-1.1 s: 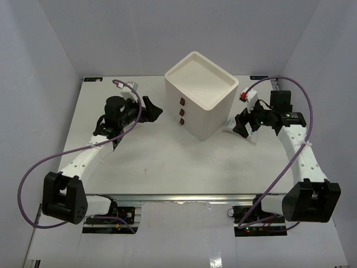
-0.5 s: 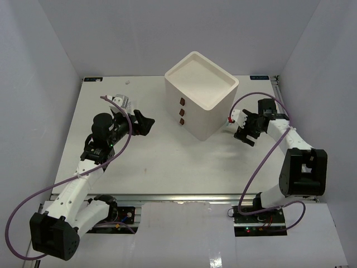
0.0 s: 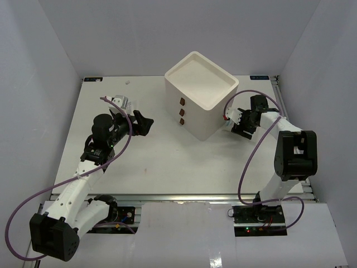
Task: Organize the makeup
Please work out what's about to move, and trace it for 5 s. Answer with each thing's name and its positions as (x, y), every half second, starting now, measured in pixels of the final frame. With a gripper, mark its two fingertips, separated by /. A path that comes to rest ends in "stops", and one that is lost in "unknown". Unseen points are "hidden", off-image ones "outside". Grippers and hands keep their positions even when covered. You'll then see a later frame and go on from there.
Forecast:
white packet with blue label: (240, 130) (240, 130) (240, 128) (227, 123) (211, 93) (205, 81) stops
white packet with blue label: (129, 112) (129, 112) (129, 112) (129, 112) (129, 112) (129, 112) (129, 112) (129, 112) (129, 111) (135, 106) (171, 79)
robot's left gripper: (137, 117)/(152, 120) (135, 116)/(151, 119) (135, 116)/(151, 119) (134, 116)/(151, 119) (133, 118)/(149, 119) (132, 118)/(148, 120) (125, 122)/(141, 120) (123, 117)/(137, 112) (124, 115)/(130, 113) (130, 106)/(131, 105) (167, 77)/(168, 77)
robot's right gripper: (242, 135)/(246, 123) (244, 134)/(246, 127) (245, 133)/(246, 130) (231, 129)/(232, 127) (207, 89)/(208, 87) (209, 82)/(218, 72) (205, 97)/(216, 80) (210, 146)/(214, 129) (211, 145)/(214, 127) (214, 144)/(218, 126) (215, 143)/(220, 126)

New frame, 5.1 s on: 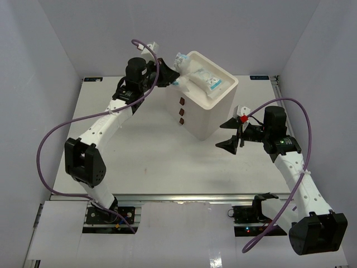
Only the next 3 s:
white packet with blue label: (205, 82) (212, 82) stops
white packet with blue label: (181, 71) (194, 68) (192, 68) stops
robot's left gripper: (177, 74)/(179, 74) (192, 70)/(194, 70) (183, 69)/(198, 69) (165, 73)/(182, 76) (150, 124)/(164, 134) (145, 128)/(160, 139) (145, 129)/(160, 139)
robot's right gripper: (215, 143)/(220, 126) (216, 143)/(220, 126) (216, 143)/(221, 126) (219, 141)/(225, 124) (227, 134)/(237, 122) (238, 126)/(252, 119) (241, 124)/(256, 120)

